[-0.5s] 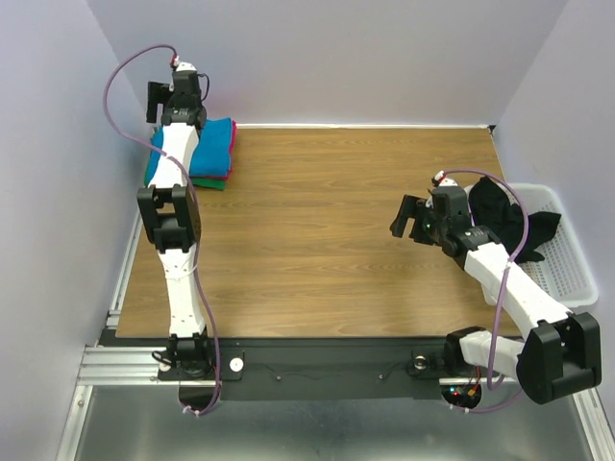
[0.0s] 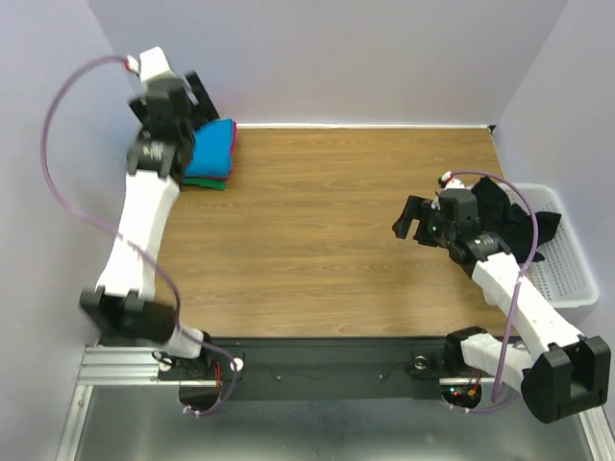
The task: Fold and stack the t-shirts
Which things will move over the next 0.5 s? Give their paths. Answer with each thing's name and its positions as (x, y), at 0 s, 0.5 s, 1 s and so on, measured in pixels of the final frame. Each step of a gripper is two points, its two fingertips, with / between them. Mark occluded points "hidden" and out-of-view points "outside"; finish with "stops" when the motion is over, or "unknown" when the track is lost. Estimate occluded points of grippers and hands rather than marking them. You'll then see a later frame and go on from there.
left gripper: (192, 73)/(175, 83) (250, 203)/(233, 213)
right gripper: (398, 236)/(417, 243) (400, 254)/(420, 262)

